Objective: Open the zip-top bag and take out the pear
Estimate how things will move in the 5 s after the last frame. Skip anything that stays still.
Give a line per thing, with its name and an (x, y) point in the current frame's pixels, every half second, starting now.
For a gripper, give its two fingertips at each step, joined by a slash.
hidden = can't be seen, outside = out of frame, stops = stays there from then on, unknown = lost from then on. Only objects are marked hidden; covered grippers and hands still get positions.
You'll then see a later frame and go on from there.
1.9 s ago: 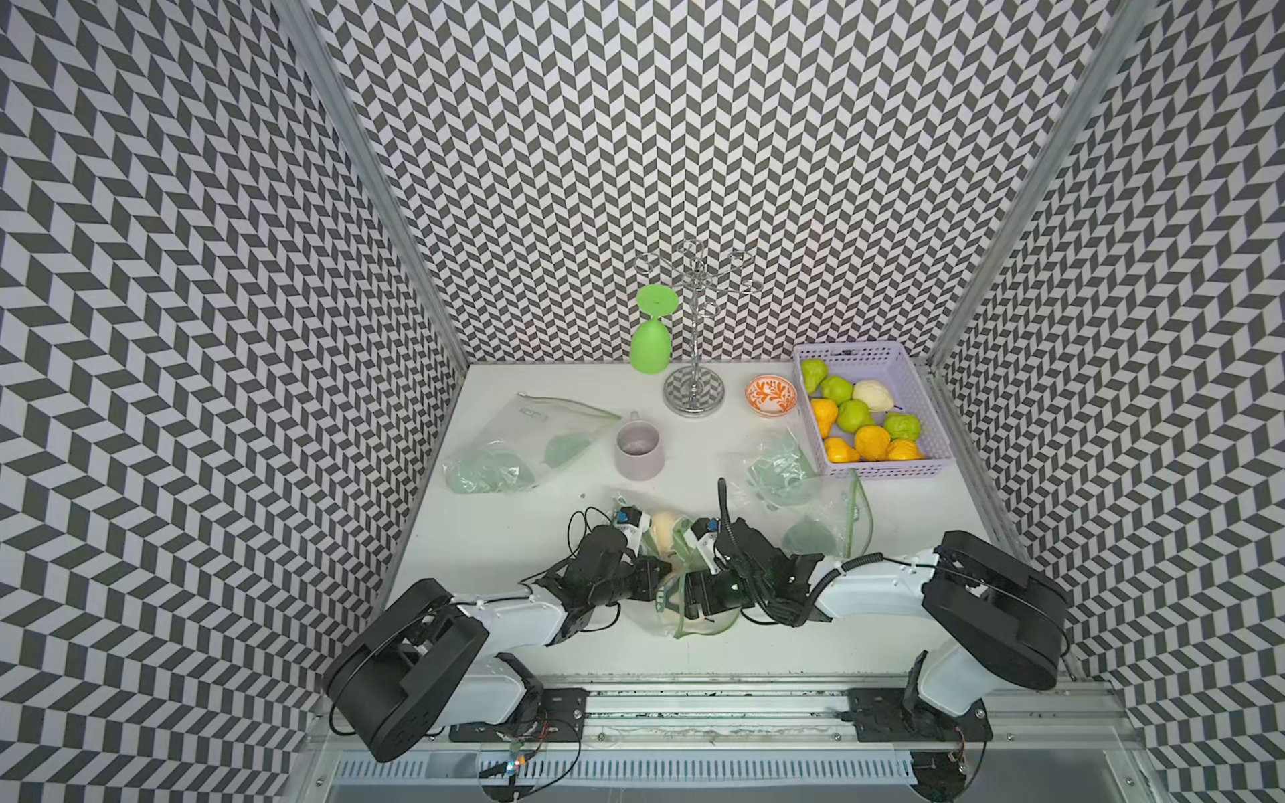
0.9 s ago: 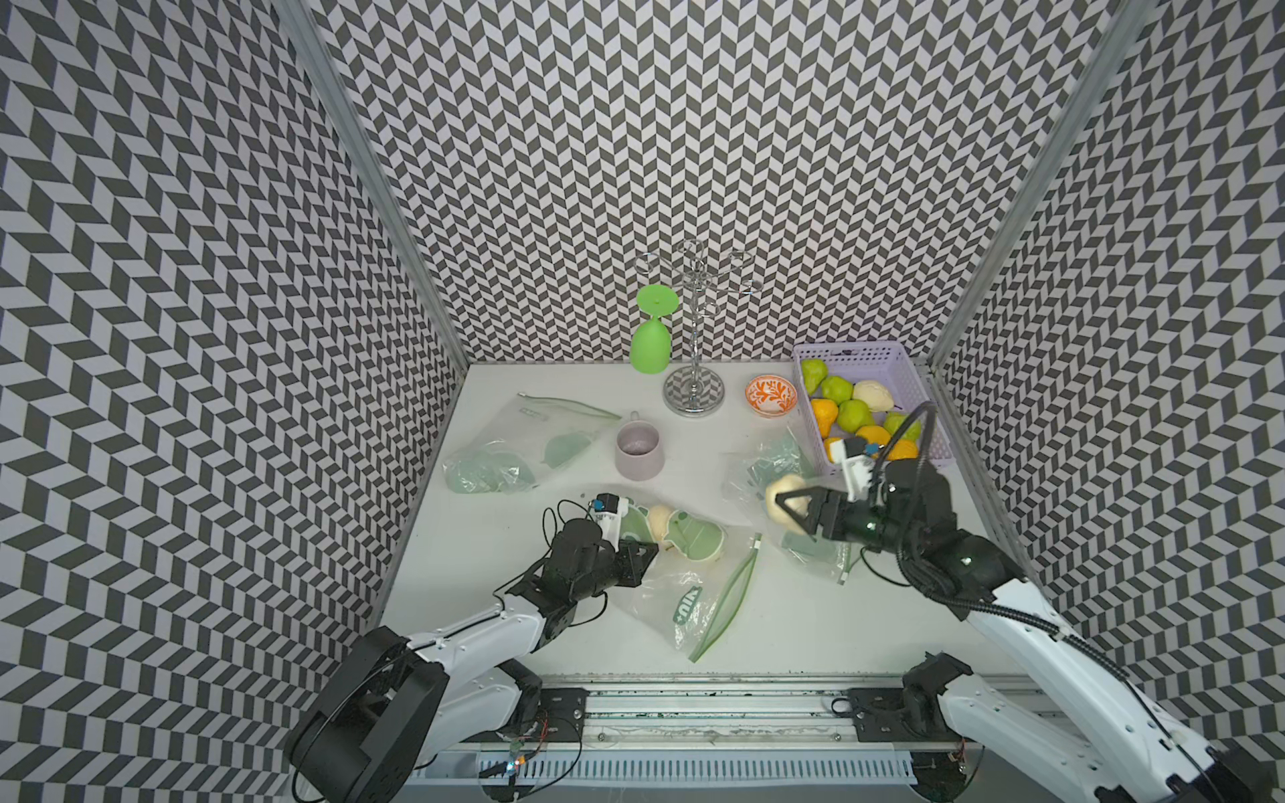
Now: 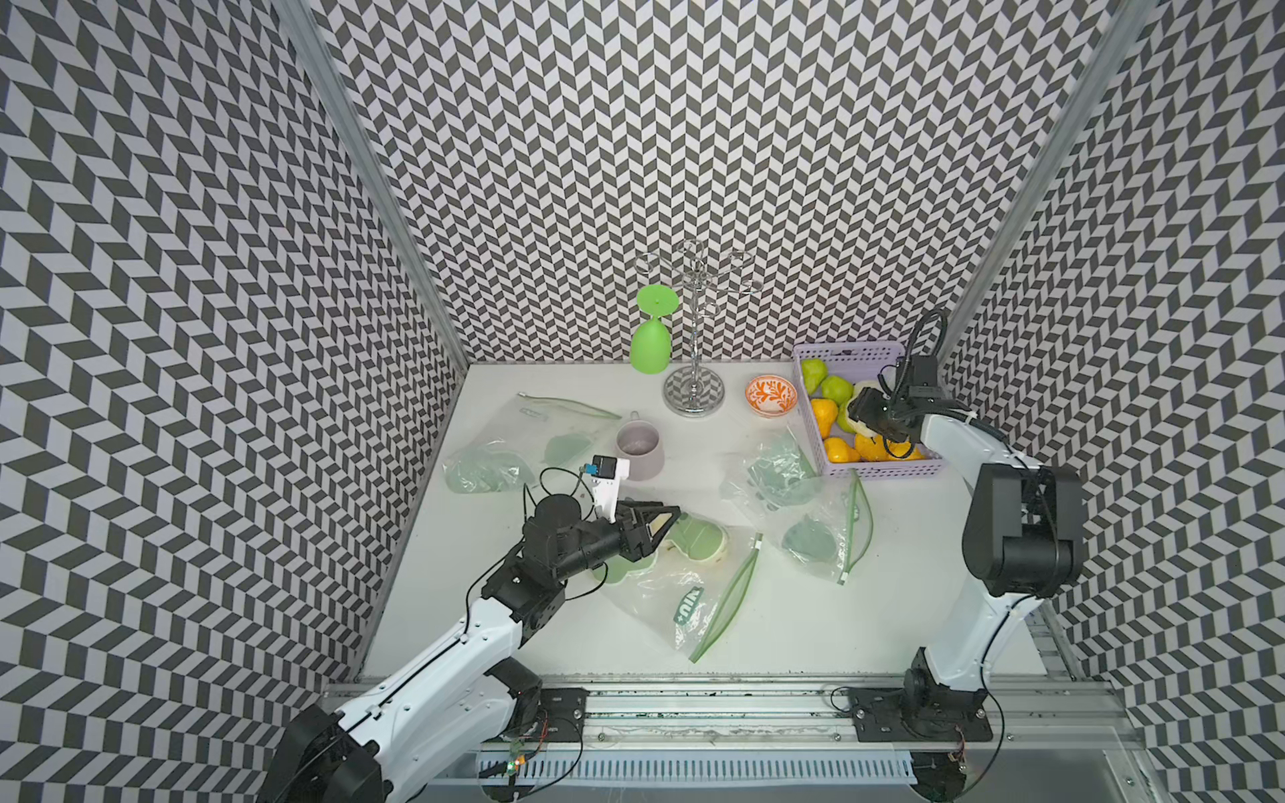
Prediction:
zip-top bag with green print and label: (681, 574) (681, 574) (681, 574) (681, 574) (676, 573) (672, 570) (674, 568) (673, 569) (664, 572) stops
pale yellow pear: (703, 542) (703, 542) (703, 542) (703, 542) (705, 545) (708, 556) (710, 573) (728, 573) (770, 546) (855, 457) (888, 423)
robot's left gripper: (663, 505)/(679, 511) (665, 505)/(685, 510) (667, 511)/(687, 514) (679, 510)/(696, 512) (692, 512)/(707, 514) (693, 520)/(706, 522) (700, 532)/(712, 535) (696, 536)/(707, 538) (686, 521)/(698, 522) (673, 448)/(701, 455) (598, 478)/(630, 476)
robot's right gripper: (853, 406)/(878, 420) (844, 422)/(880, 436) (844, 437)/(863, 442) (764, 614)/(765, 614) (711, 600)/(720, 601) (705, 567)/(727, 575) (691, 564)/(718, 572) (695, 565)/(715, 569) (750, 540)/(770, 545) (851, 430)/(872, 448) (896, 392)/(919, 414)

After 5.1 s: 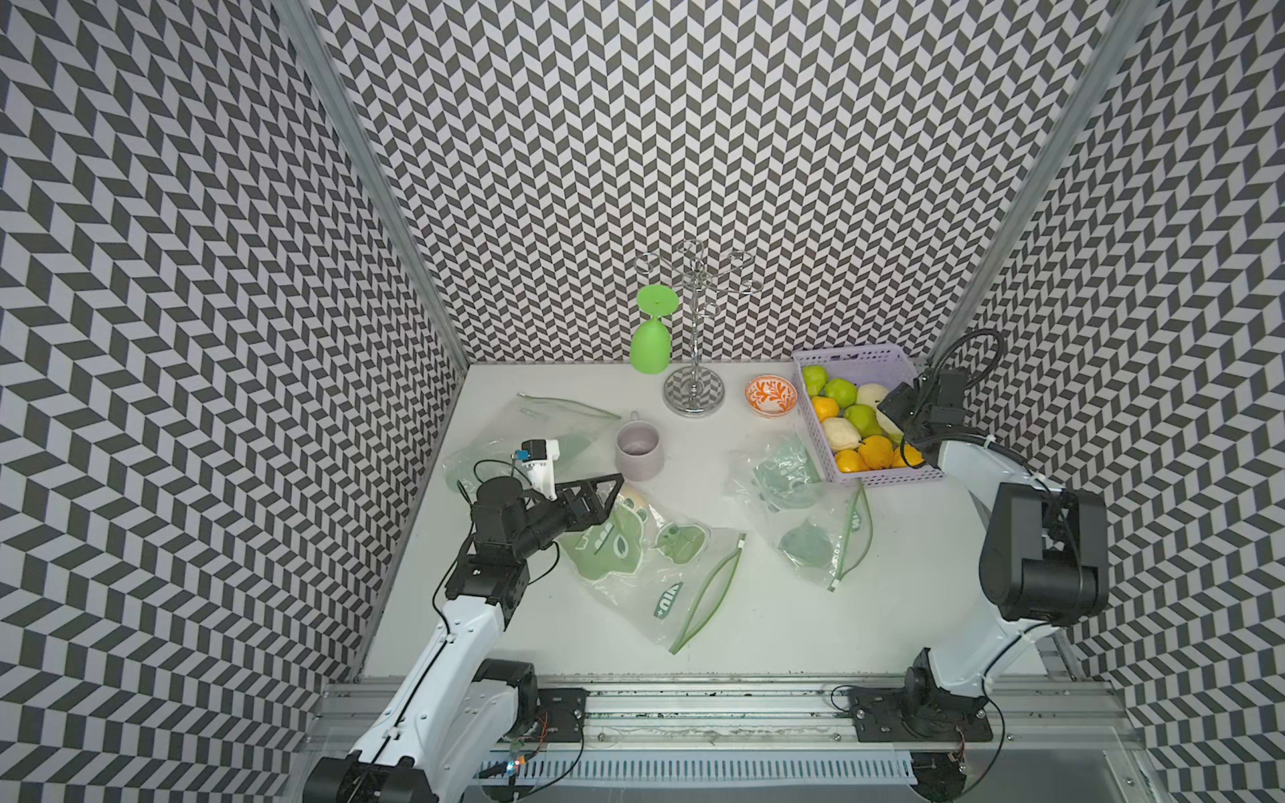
pale yellow pear: (632, 510) (632, 510) (632, 510) (632, 510) (636, 511) (655, 520) (671, 528) (661, 528) (657, 526) (657, 528) (663, 553)
robot's left gripper: (588, 482)/(621, 477) (581, 476)/(612, 467) (611, 476)/(622, 472) (590, 479)/(619, 472) (597, 499)/(619, 492) (624, 496)/(627, 496) (636, 487)/(640, 487) (603, 488)/(633, 484) (647, 479)/(666, 479) (634, 495)/(649, 495) (634, 523)/(646, 523)
robot's right gripper: (893, 394)/(918, 418) (899, 390)/(924, 413) (761, 547)/(762, 547) (715, 593)/(717, 593) (702, 592)/(703, 592) (712, 580)/(713, 580) (714, 581)/(716, 581) (715, 581)/(716, 582) (714, 581)/(715, 581) (712, 582)/(713, 582) (696, 585)/(706, 585)

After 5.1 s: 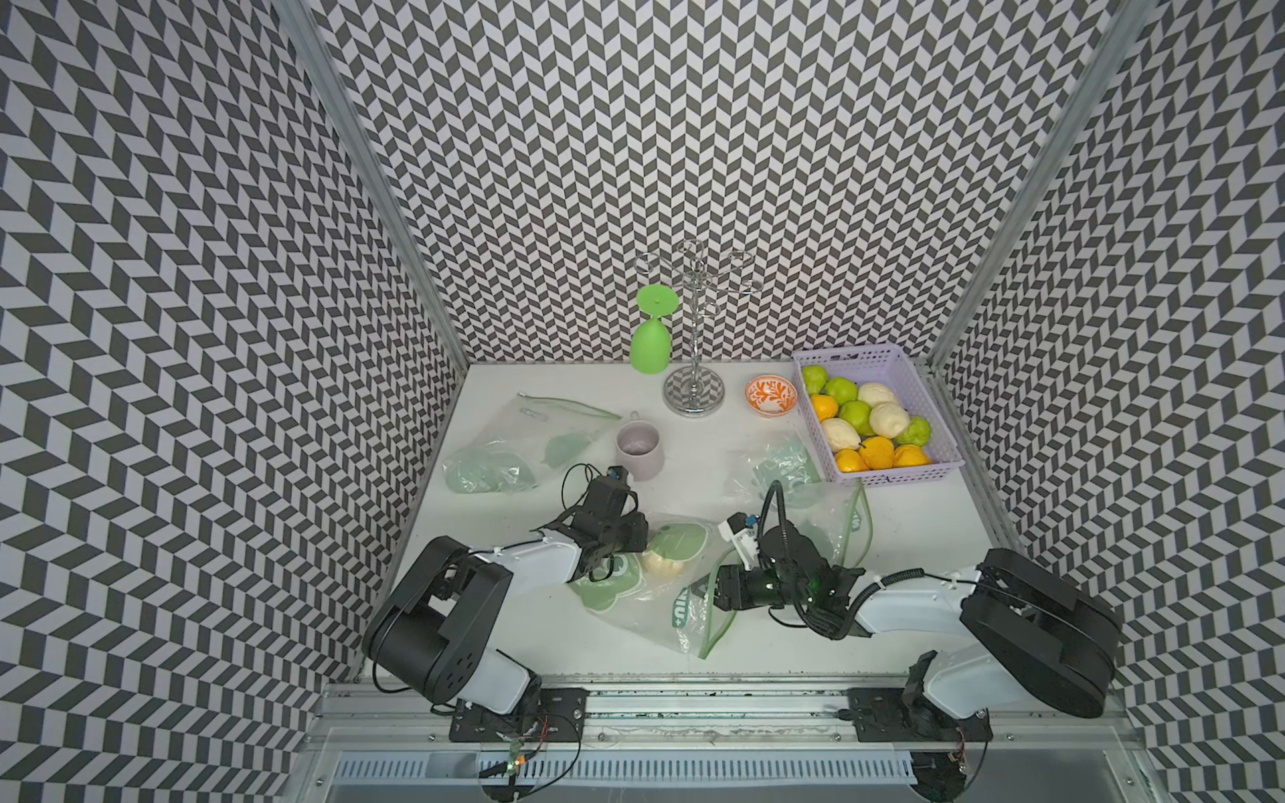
zip-top bag with green print and label: (655, 580) (663, 588) (671, 589) (676, 587) (682, 586) (673, 577) (655, 562) stops
pale yellow pear: (665, 558) (675, 563) (689, 556) (705, 545) (713, 541) (729, 537) (753, 532) (869, 436) (862, 390) (863, 373) (865, 373)
robot's left gripper: (635, 527)/(647, 527) (648, 541)/(659, 541) (665, 547)/(674, 547) (677, 556)/(686, 557) (681, 557)/(689, 559) (672, 551)/(681, 552) (640, 501)/(649, 500) (651, 441)/(689, 444) (666, 468)/(700, 491) (625, 471)/(663, 487) (513, 468)/(561, 458)
robot's right gripper: (691, 589)/(705, 588) (675, 594)/(694, 593) (669, 590)/(693, 591) (683, 556)/(712, 561) (695, 544)/(726, 552) (699, 544)/(722, 549) (748, 528)/(771, 533) (857, 426)/(879, 445) (853, 342)/(875, 362) (869, 355)/(901, 380) (884, 464)/(932, 478)

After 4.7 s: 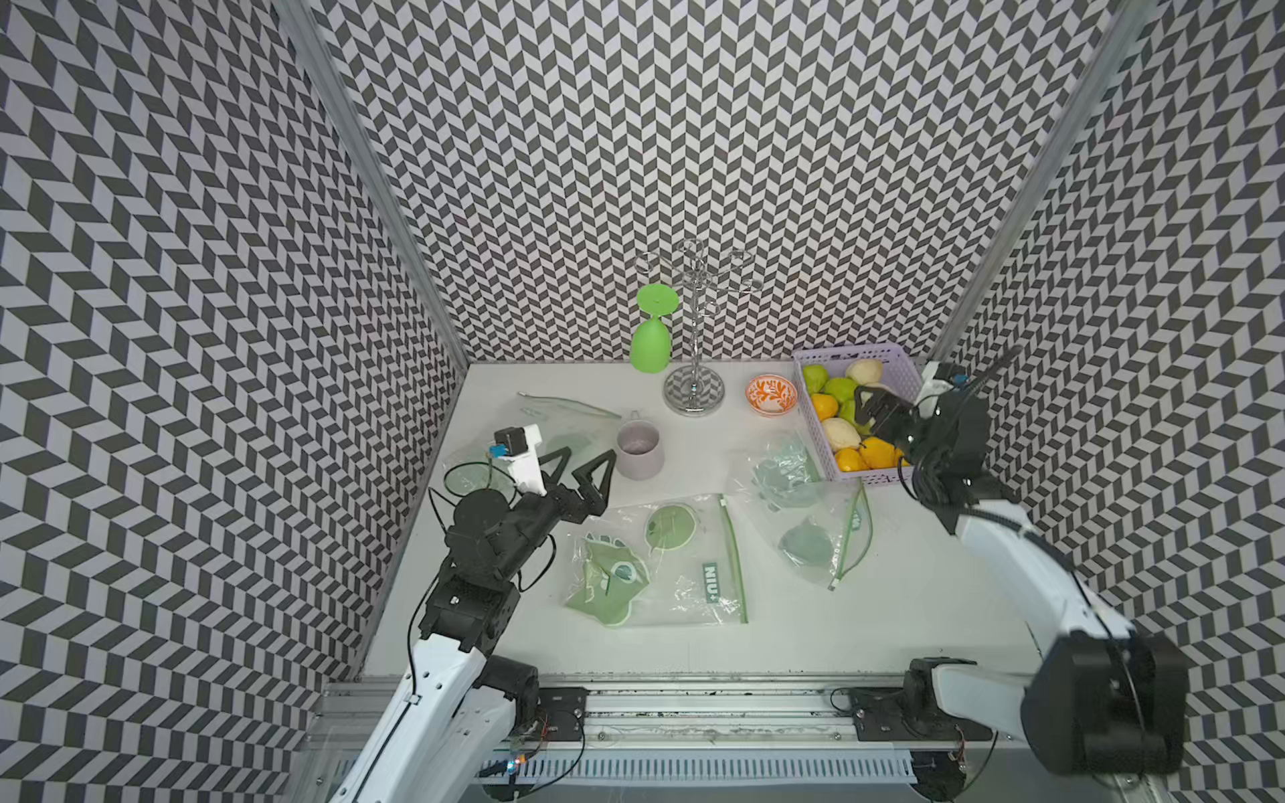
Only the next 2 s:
robot's left gripper: (569, 450)/(613, 453) (505, 481)/(553, 470) (494, 485)/(542, 475) (497, 480)/(542, 477) (518, 458)/(566, 460)
robot's right gripper: (861, 388)/(898, 408) (883, 484)/(934, 499) (869, 488)/(925, 497) (855, 476)/(909, 481) (859, 449)/(912, 457)

